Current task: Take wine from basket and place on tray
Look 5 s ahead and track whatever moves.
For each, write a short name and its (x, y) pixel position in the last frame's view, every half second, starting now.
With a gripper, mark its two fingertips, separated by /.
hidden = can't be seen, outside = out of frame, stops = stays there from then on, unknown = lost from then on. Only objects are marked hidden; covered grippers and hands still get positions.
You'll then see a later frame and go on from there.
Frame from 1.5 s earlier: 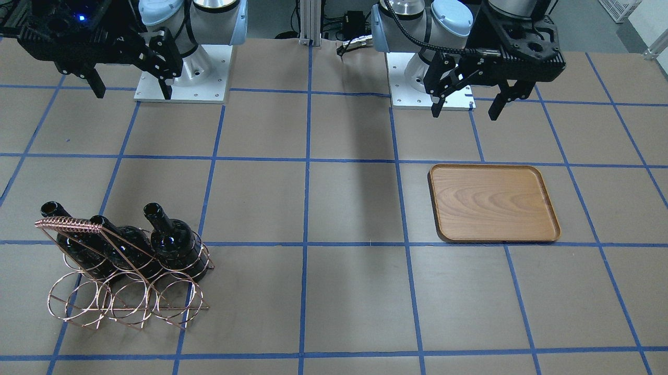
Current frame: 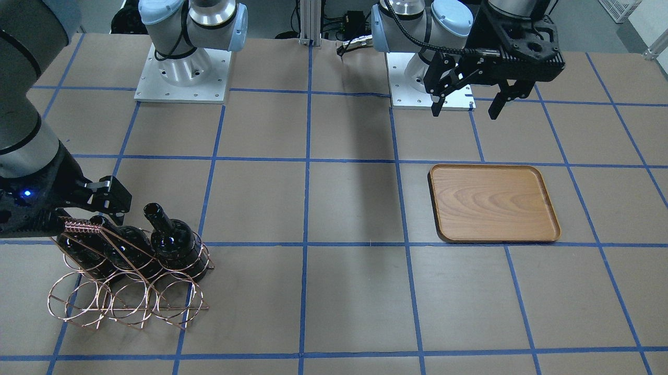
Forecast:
dark wine bottle: (128, 248) (128, 248) (128, 248) (128, 248) (161, 212) (196, 173) (233, 141) (284, 159) (317, 173) (327, 184) (338, 194)
robot's right gripper: (119, 215)/(60, 216) (124, 217)/(71, 219) (120, 218)/(82, 219) (112, 218)/(91, 219) (89, 194)/(66, 195) (111, 109)/(85, 108) (232, 99)/(210, 96) (295, 123)/(276, 121) (327, 143)/(310, 140) (343, 160)/(327, 157) (346, 163)/(328, 160)

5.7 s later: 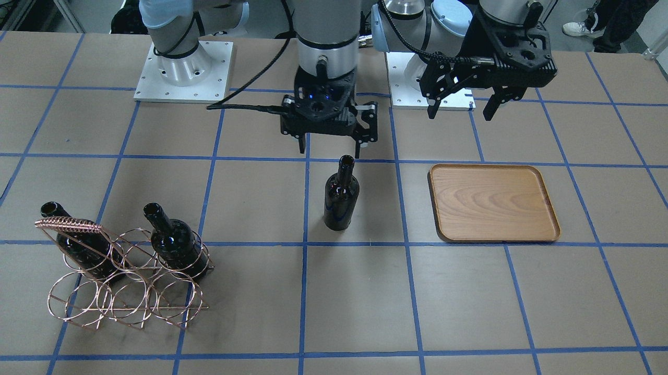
dark wine bottle: (341, 198) (341, 198) (341, 198) (341, 198) (341, 198) (344, 196) (371, 195) (430, 183) (485, 171) (496, 171) (508, 172)
robot's left gripper: (483, 114)/(432, 115) (437, 123)/(388, 127) (387, 145)/(341, 147) (377, 158)/(338, 158) (369, 159)/(343, 160) (364, 158)/(349, 158) (388, 156)/(372, 156) (476, 138)/(460, 138) (538, 123)/(522, 122) (550, 125)/(535, 124) (564, 126)/(532, 124)
robot's right gripper: (344, 153)/(296, 148) (247, 139)/(189, 137) (218, 129)/(160, 128) (216, 133)/(158, 133) (218, 130)/(161, 131) (219, 127)/(163, 127) (219, 127)/(164, 128) (218, 129)/(162, 131) (217, 129)/(161, 130) (217, 127)/(160, 129) (210, 128)/(153, 128)

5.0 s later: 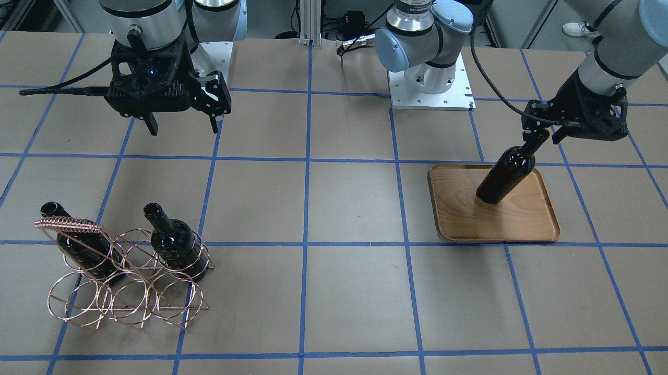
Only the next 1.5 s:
robot's left gripper: (567, 125)/(532, 123) (583, 97)/(532, 98) (538, 78)/(486, 85) (529, 78)/(476, 85)

